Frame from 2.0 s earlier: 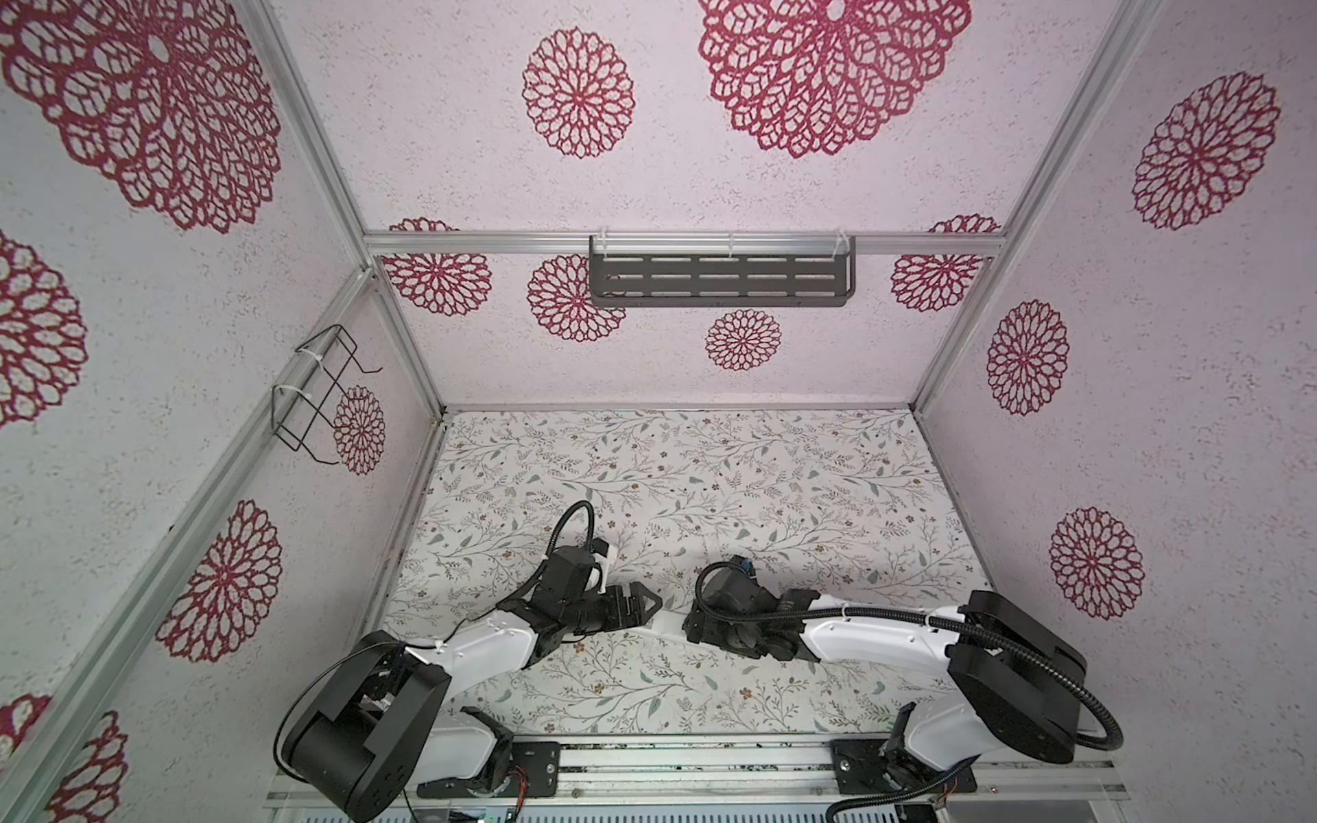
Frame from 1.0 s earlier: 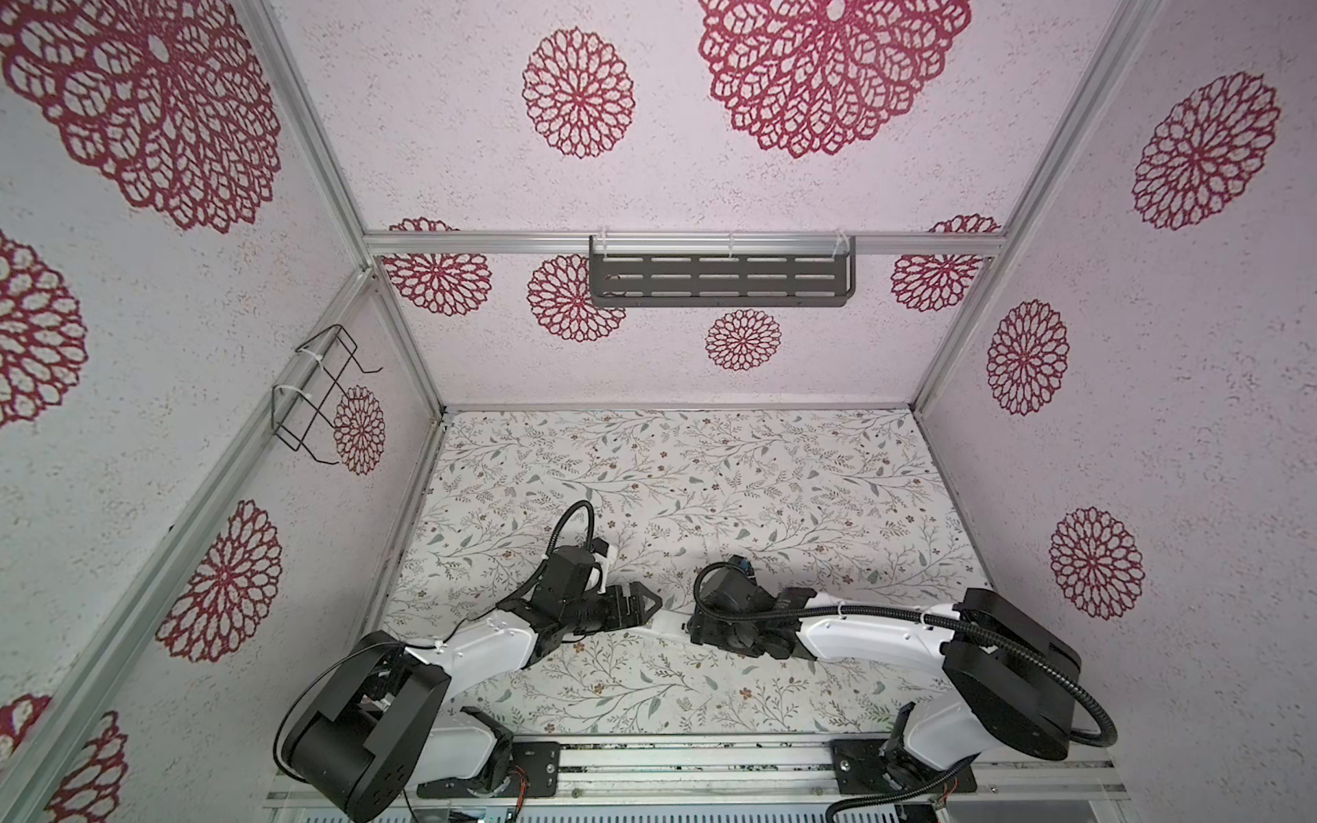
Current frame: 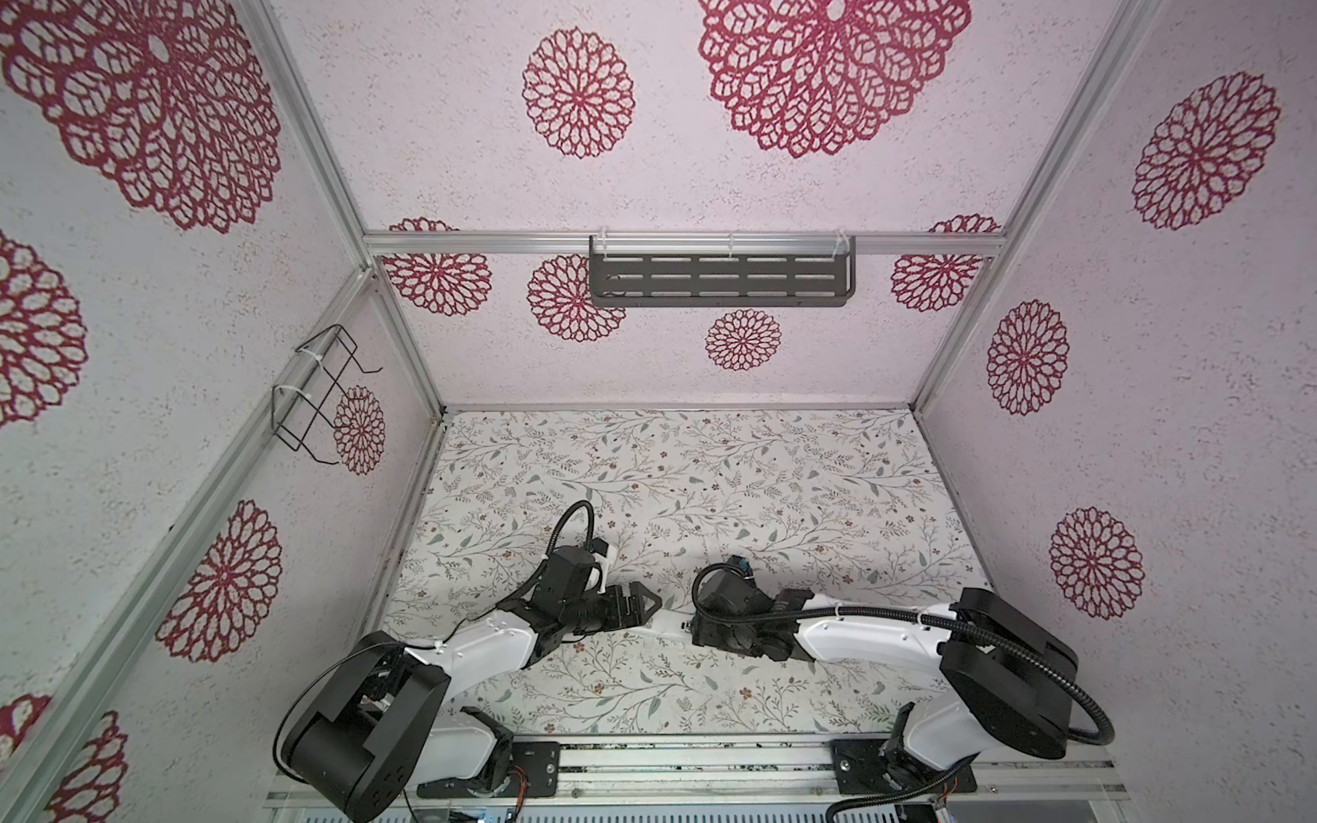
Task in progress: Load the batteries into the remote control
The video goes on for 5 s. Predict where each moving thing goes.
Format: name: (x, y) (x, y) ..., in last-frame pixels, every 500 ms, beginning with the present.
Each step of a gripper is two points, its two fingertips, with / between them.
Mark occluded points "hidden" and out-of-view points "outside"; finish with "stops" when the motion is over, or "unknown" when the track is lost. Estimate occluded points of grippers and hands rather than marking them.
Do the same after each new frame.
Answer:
robot's left gripper: (624, 613)/(661, 604) (624, 612)/(661, 604) (625, 613)/(662, 604) (622, 607)/(660, 600) (595, 569)/(638, 562) (541, 537)/(591, 527) (531, 544)/(580, 531) (541, 549)/(588, 540) stops
robot's right gripper: (692, 629)/(725, 636) (691, 631)/(725, 636) (689, 628)/(731, 632) (726, 598)/(772, 605) (763, 546)/(810, 552) (753, 521)/(801, 521) (731, 536)/(775, 533) (697, 546)/(736, 538) (705, 546)/(727, 541) (705, 550)/(718, 547) (703, 553)/(714, 550)

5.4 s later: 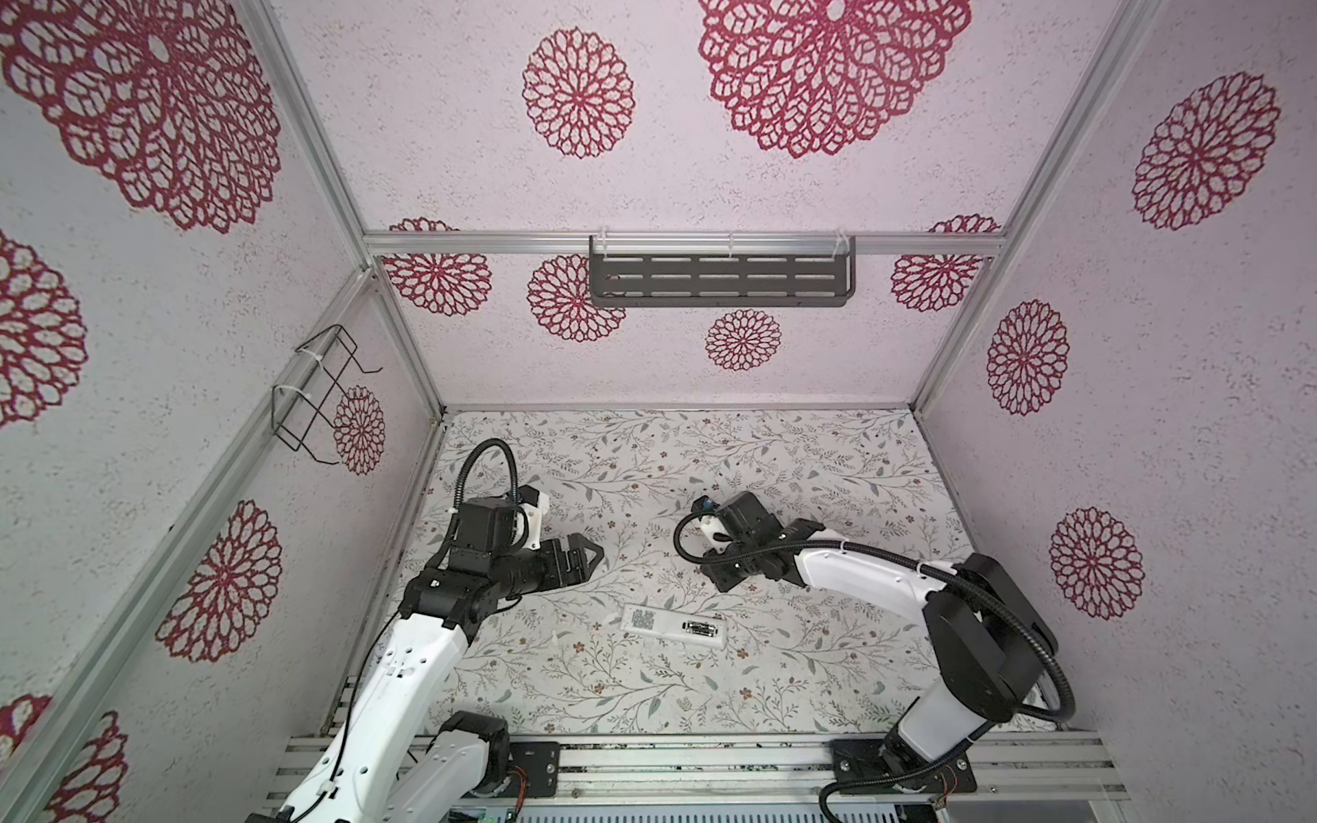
robot's left gripper: (559, 563)/(603, 553) (568, 571)/(611, 559) (569, 570)/(612, 559) (570, 567)/(612, 556) (570, 569)/(612, 558) (570, 569)/(613, 558) (570, 569)/(613, 558) (570, 569)/(613, 558) (572, 567)/(614, 557) (575, 567)/(616, 557) (591, 579)/(633, 574)
robot's right gripper: (704, 570)/(713, 563) (698, 616)/(703, 606) (695, 637)/(698, 625) (698, 637)/(700, 624) (697, 638)/(699, 626) (697, 632)/(698, 620) (697, 633)/(699, 619) (697, 635)/(699, 616) (693, 621)/(703, 589) (682, 607)/(728, 593) (686, 611)/(737, 615)

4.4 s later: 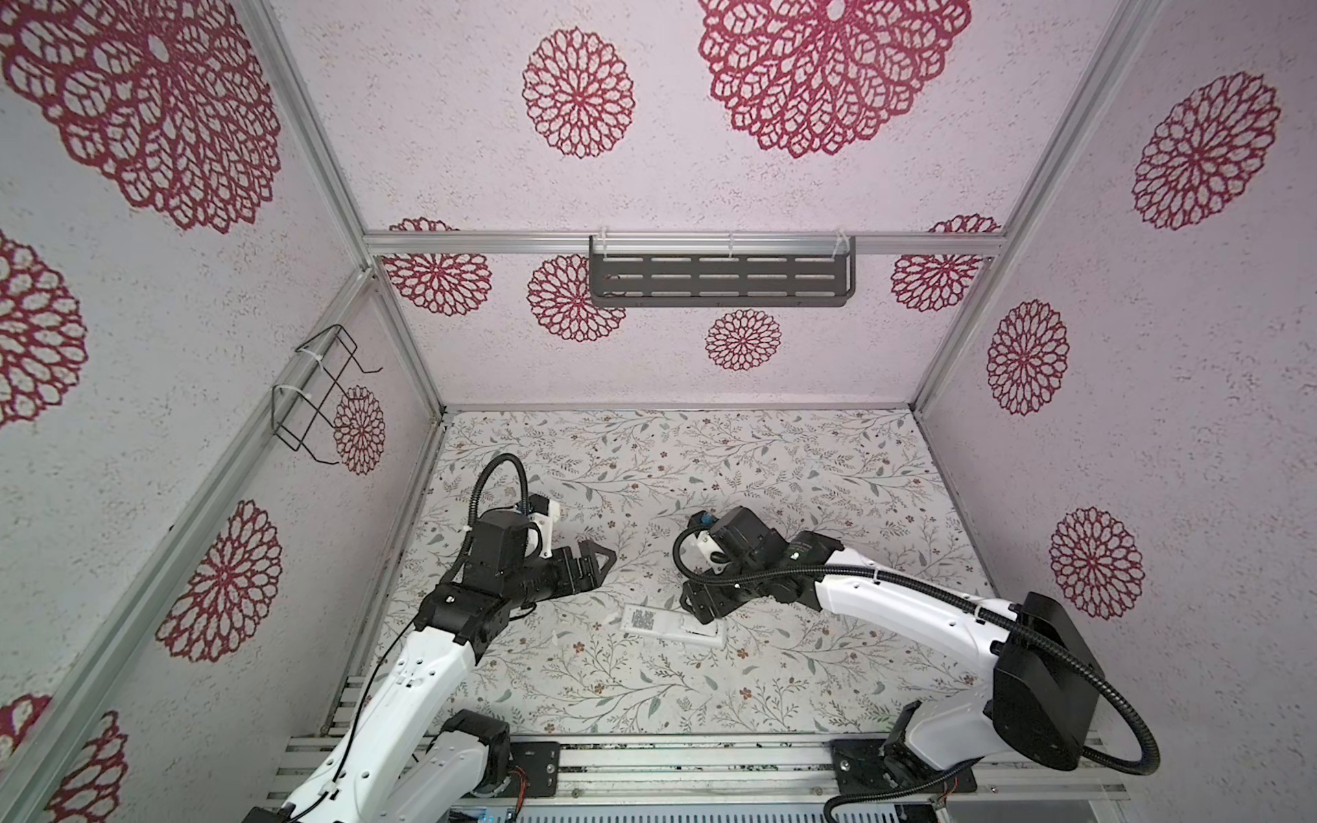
robot's right gripper: (683, 604)/(720, 583) (688, 610)/(739, 613) (678, 611)/(730, 616) (682, 615)/(734, 618) (687, 623)/(739, 626) (687, 623)/(739, 625) (687, 615)/(735, 609) (673, 626)/(712, 612) (676, 635)/(714, 621) (667, 638)/(702, 627) (676, 644)/(711, 634)

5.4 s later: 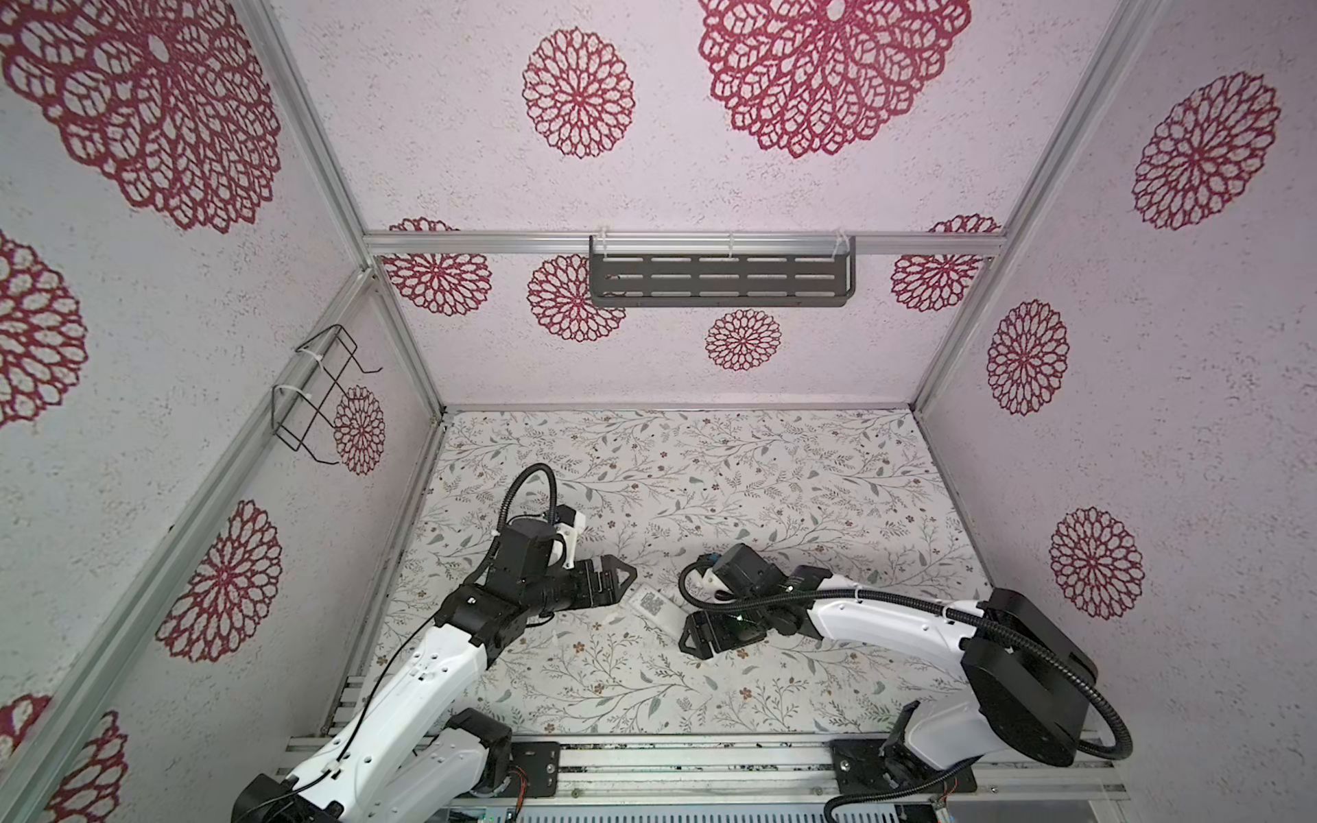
robot's left gripper: (595, 580)/(637, 574) (629, 620)/(667, 612) (638, 610)/(673, 600) (614, 600)/(652, 591) (606, 605)/(646, 598) stops
robot's right gripper: (681, 649)/(715, 639) (672, 655)/(704, 647) (675, 650)/(708, 641) (673, 659)/(705, 648) (658, 685)/(693, 677) (654, 664)/(699, 657) (673, 652)/(710, 645) (685, 652)/(719, 647) (693, 653)/(727, 648) stops

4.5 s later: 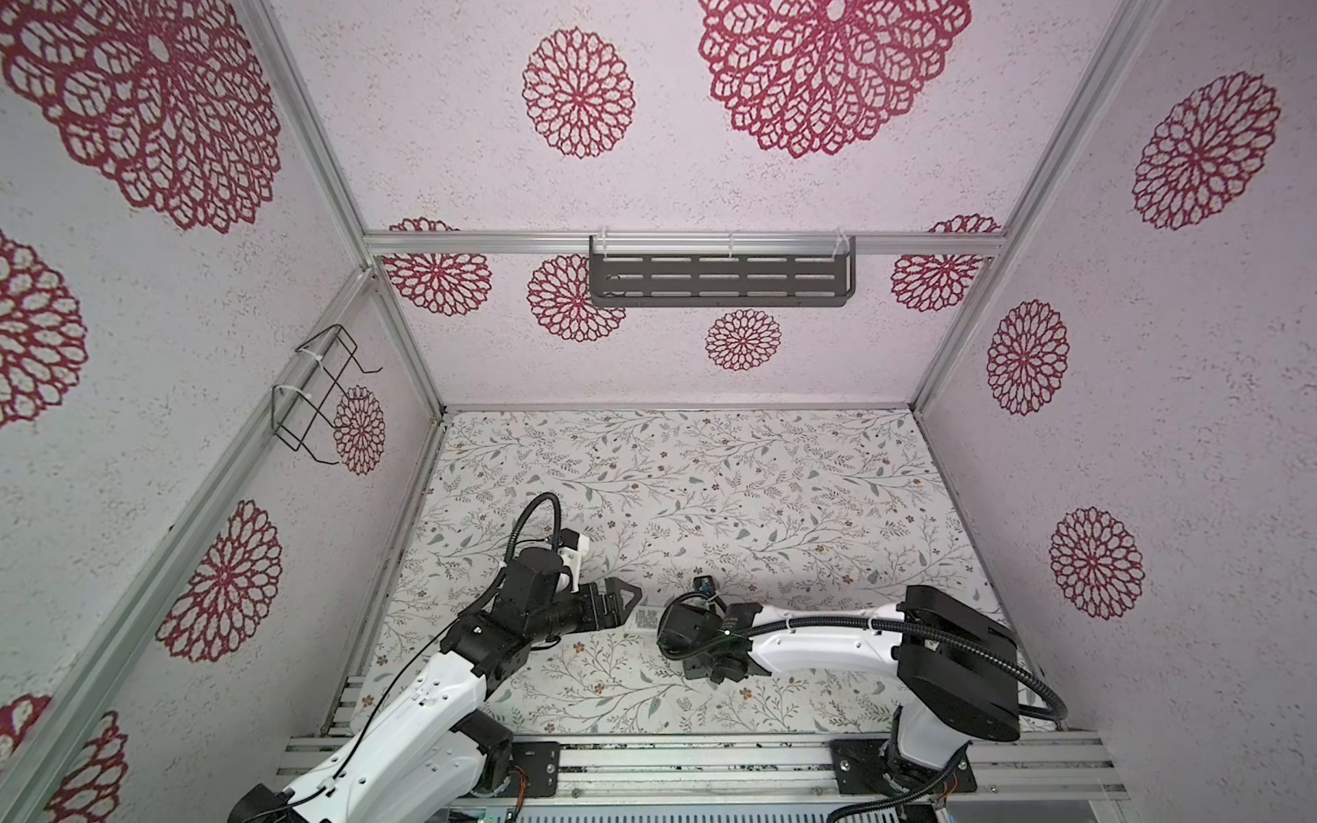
robot's right gripper: (692, 654)/(724, 649) (699, 654)/(726, 651) (704, 653)/(724, 650) (702, 651)/(720, 646) (701, 621)/(723, 610) (695, 653)/(722, 646) (700, 652)/(722, 647) stops

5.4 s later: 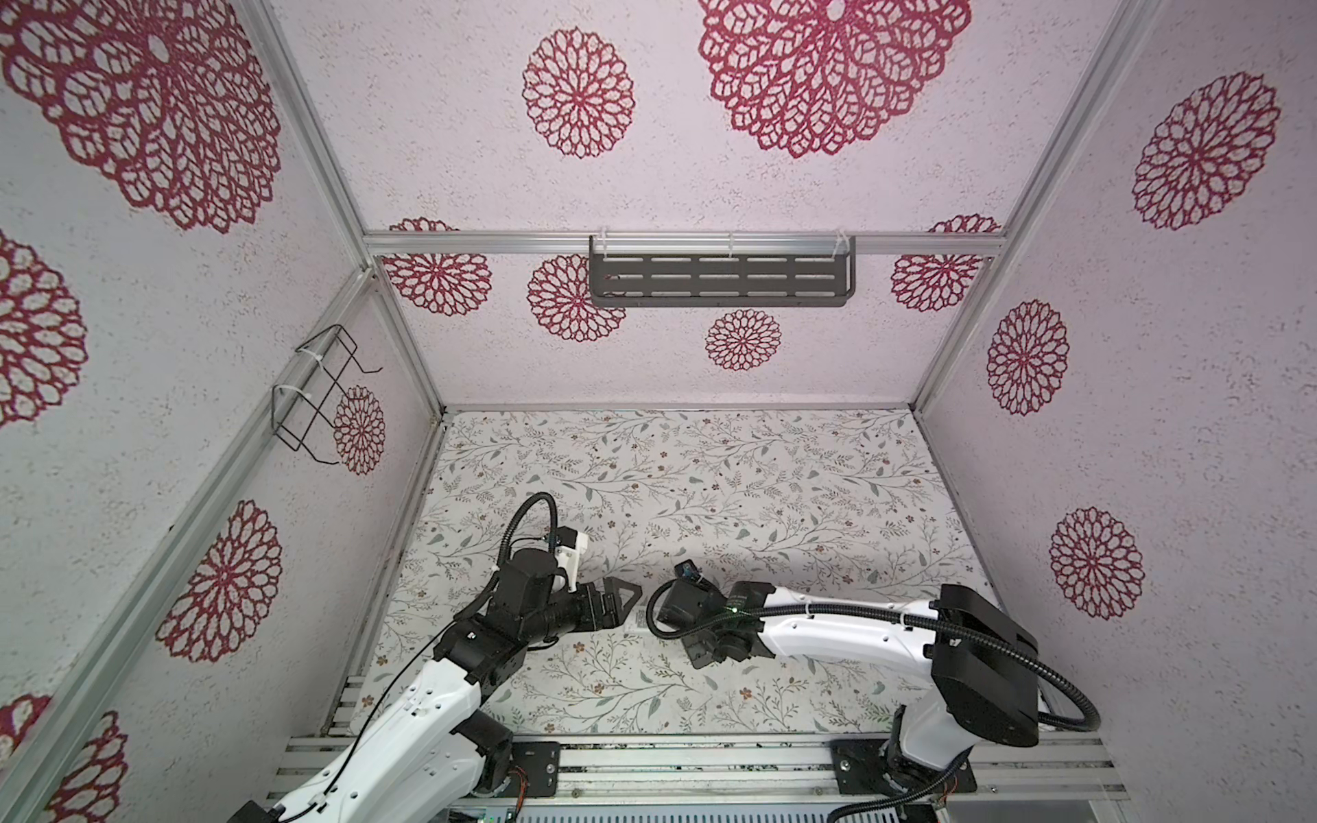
robot's right gripper: (701, 637)/(713, 631) (693, 627)/(701, 616) (712, 631)/(715, 618) (710, 631)/(713, 619) (707, 621)/(709, 608) (706, 621)/(707, 608) (703, 622)/(705, 610) (702, 626)/(703, 613) (703, 626)/(704, 613) (705, 629)/(706, 609) (707, 633)/(709, 603)

